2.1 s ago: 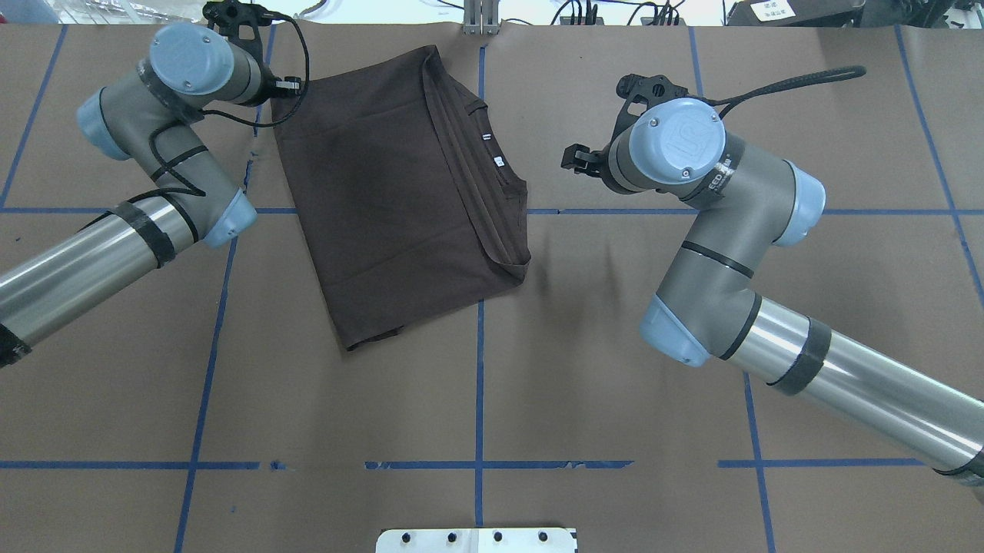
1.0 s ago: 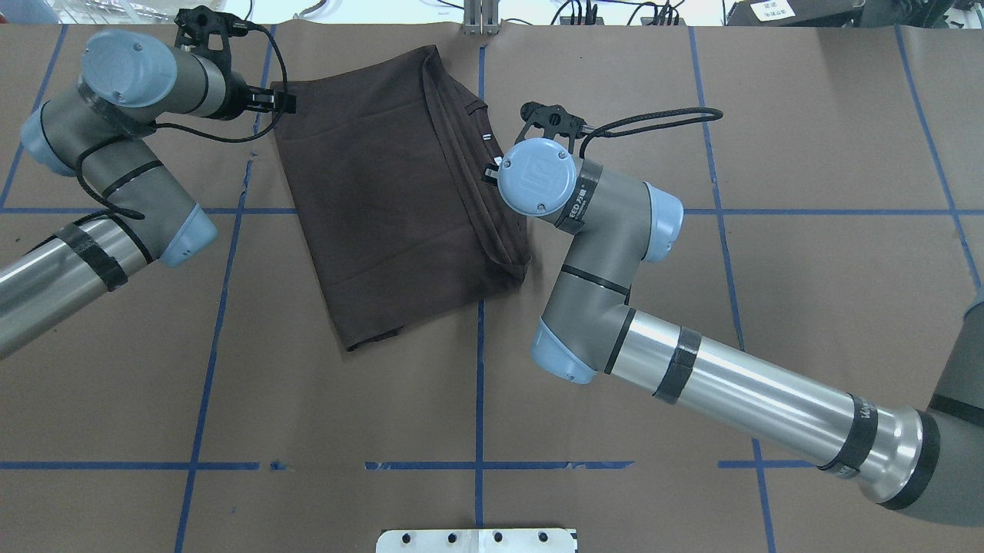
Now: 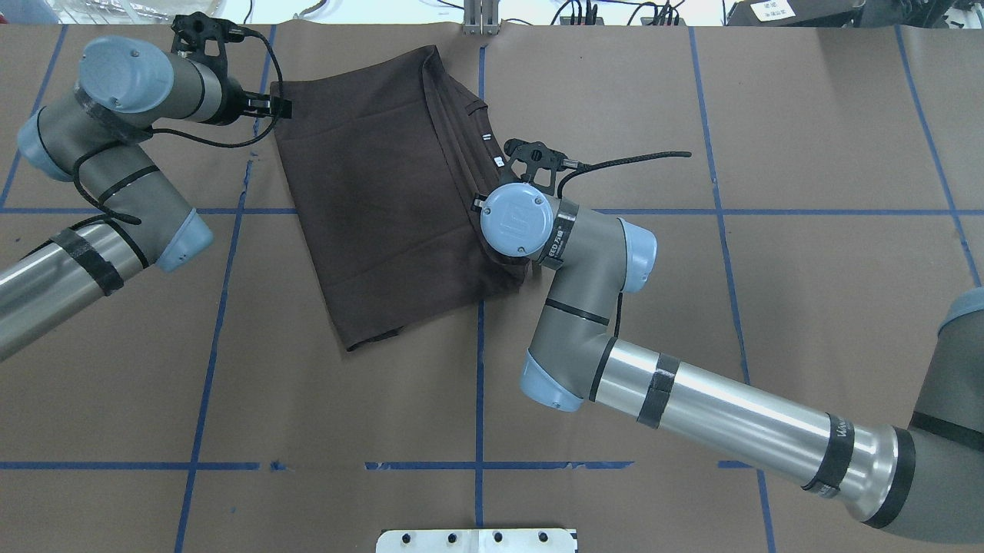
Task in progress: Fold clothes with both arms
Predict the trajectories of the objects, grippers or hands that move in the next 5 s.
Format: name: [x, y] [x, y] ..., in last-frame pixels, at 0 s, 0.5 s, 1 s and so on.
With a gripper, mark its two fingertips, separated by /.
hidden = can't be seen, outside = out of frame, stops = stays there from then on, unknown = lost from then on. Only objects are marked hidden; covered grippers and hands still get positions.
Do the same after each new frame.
dark brown T-shirt: [401, 194] [401, 194] [402, 194] [411, 206] [438, 232] [485, 274] [490, 281] stops
robot's left gripper: [236, 106]/[287, 112] [236, 108]/[287, 114] [237, 110]/[288, 116] [238, 110]/[289, 116] [243, 108]/[294, 114] [251, 112]/[302, 117] stops
robot's right gripper: [506, 210]/[532, 218] [503, 209]/[528, 217] [511, 213]/[523, 216] [519, 215]/[521, 215] [547, 263]/[549, 263] [591, 334]/[593, 334] [587, 340]/[608, 341] [554, 363]/[614, 355] [552, 384]/[583, 373] [555, 404]/[575, 395] [564, 402]/[565, 402]

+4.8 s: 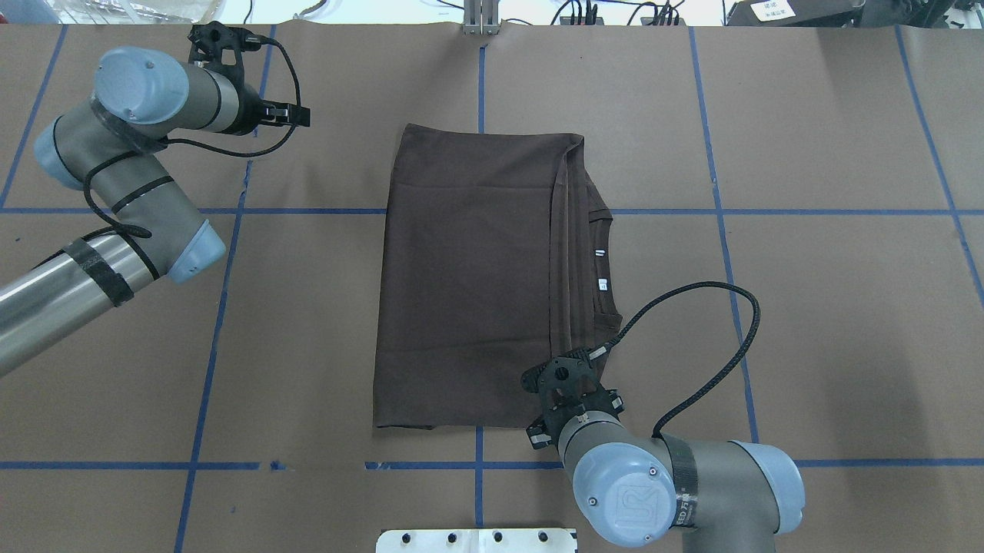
robot's left gripper: [255, 116]/[306, 121] [253, 121]/[303, 126] [255, 124]/[305, 129] [256, 126]/[306, 131] [256, 126]/[307, 131] [257, 127]/[307, 132] [258, 128]/[308, 132] [258, 128]/[308, 132] [261, 127]/[311, 131] [297, 153]/[347, 151] [337, 264]/[384, 251]
robot's right gripper: [559, 405]/[571, 399] [559, 403]/[569, 398] [562, 395]/[562, 395] [560, 397]/[565, 395] [556, 401]/[572, 394] [560, 401]/[570, 396] [568, 394]/[569, 394] [603, 403]/[603, 403] [584, 398]/[609, 394] [560, 336]/[624, 338] [579, 280]/[641, 295]

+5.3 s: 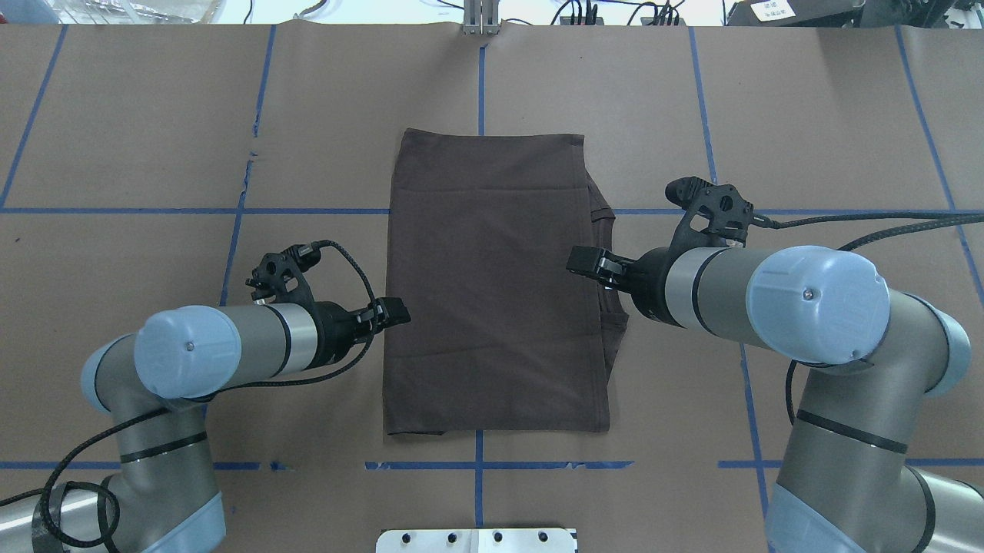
robot's left gripper: [368, 331]/[408, 312] [379, 381]/[415, 365] [381, 403]/[418, 387] [382, 413]/[420, 397] [388, 433]/[426, 418] [398, 434]/[426, 422] [414, 428]/[416, 427] stops
robot's right gripper: [577, 266]/[636, 288] [574, 264]/[632, 288] [576, 265]/[633, 288] [575, 265]/[633, 288] [575, 265]/[633, 288] [576, 264]/[633, 287] [578, 266]/[634, 289] [585, 287]/[631, 313] [568, 322]/[614, 350] [558, 359]/[606, 384] [559, 379]/[603, 401]

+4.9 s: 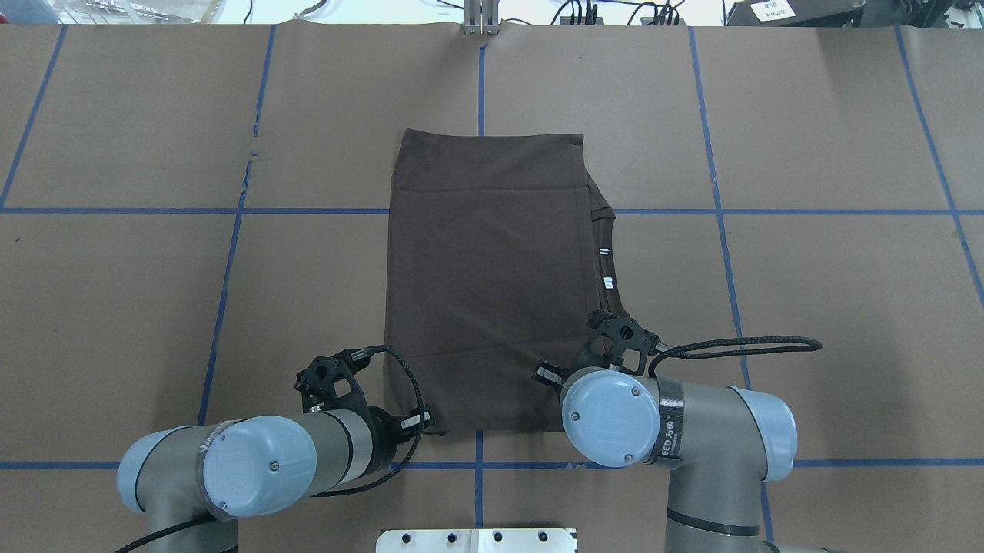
dark brown T-shirt: [500, 284] [500, 284] [500, 284] [500, 284] [500, 284] [493, 295] [486, 307] [479, 330] [476, 350] [476, 333] [477, 323]
robot's left gripper: [418, 427]/[420, 426] [418, 427]/[420, 426] [417, 426]/[419, 425] [417, 426]/[419, 425] [417, 427]/[419, 426] [419, 426]/[422, 425] [409, 429]/[412, 428] [366, 457]/[369, 456] [374, 415]/[377, 414] [381, 327]/[383, 326] [379, 276]/[381, 275]
robot's right gripper: [559, 376]/[603, 398] [557, 388]/[600, 409] [559, 390]/[601, 411] [561, 391]/[601, 411] [575, 395]/[580, 398] [575, 394]/[578, 395] [561, 386]/[564, 388] [582, 445]/[586, 447] [570, 415]/[574, 417] [556, 335]/[559, 336] [534, 290]/[536, 292]

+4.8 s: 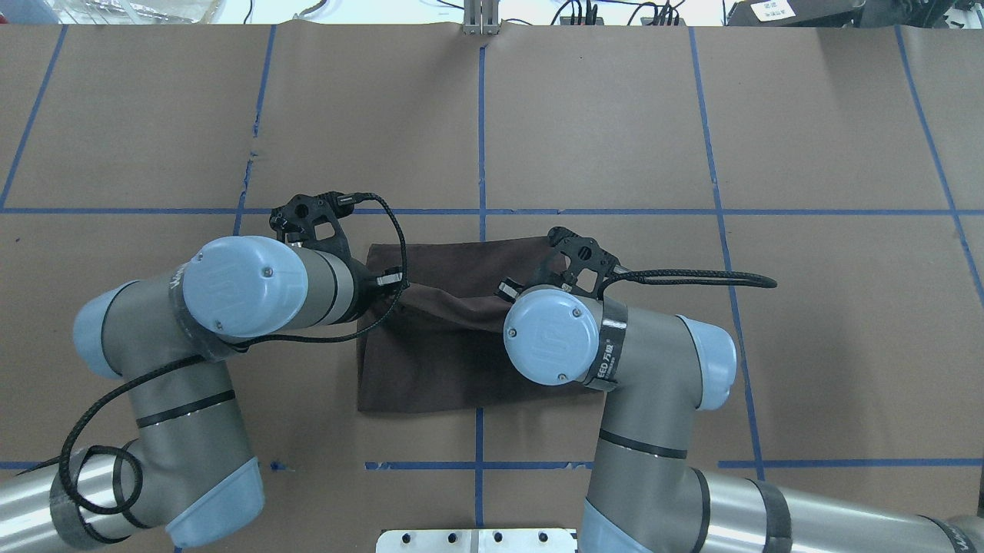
robot's left gripper: [381, 293]/[384, 292] [378, 267]/[381, 266] [383, 263]/[386, 262] [369, 258]/[397, 254] [337, 240]/[394, 239] [336, 240]/[393, 239] [335, 240]/[392, 239] [335, 240]/[392, 239] [336, 240]/[393, 237] [337, 243]/[395, 240] [343, 264]/[400, 263]
robot's right gripper: [541, 305]/[544, 307] [534, 281]/[536, 283] [536, 276]/[539, 278] [527, 273]/[550, 281] [498, 288]/[555, 298] [501, 315]/[557, 310] [511, 310]/[566, 301] [532, 270]/[587, 262] [551, 207]/[605, 201] [544, 179]/[598, 176] [536, 196]/[593, 193]

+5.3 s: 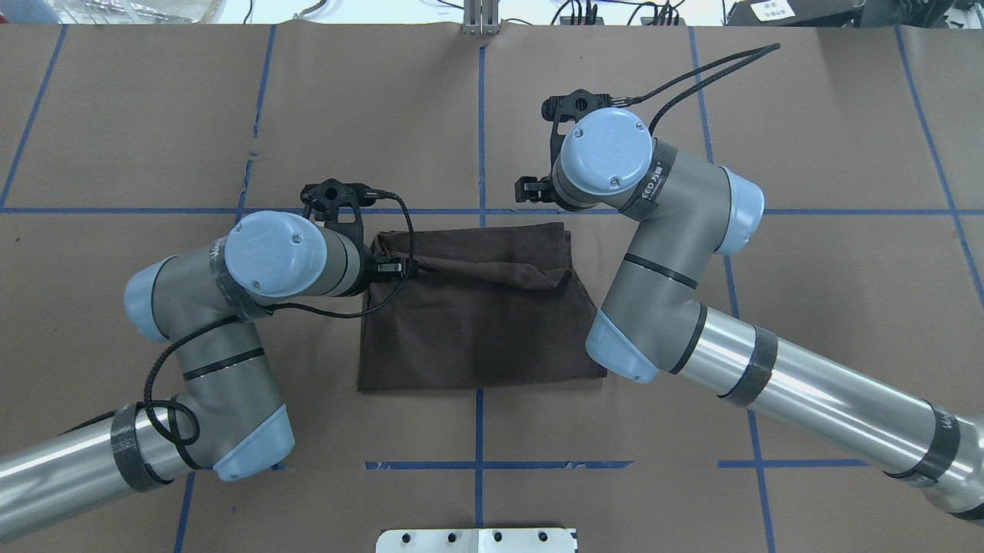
robot's left gripper: [353, 280]/[409, 281] [360, 288]/[415, 290] [361, 278]/[415, 278] [349, 224]/[403, 221] [336, 183]/[390, 181] [341, 177]/[395, 177] [339, 179]/[393, 179] [339, 178]/[393, 178] [338, 180]/[392, 180] [323, 186]/[379, 188] [244, 174]/[305, 186]
robot's right gripper: [538, 198]/[595, 195] [538, 198]/[594, 195] [538, 198]/[594, 195] [539, 199]/[595, 195] [525, 212]/[583, 210] [514, 262]/[570, 260] [526, 272]/[581, 266] [561, 234]/[614, 227] [589, 193]/[642, 188] [609, 156]/[666, 152] [730, 120]/[790, 107]

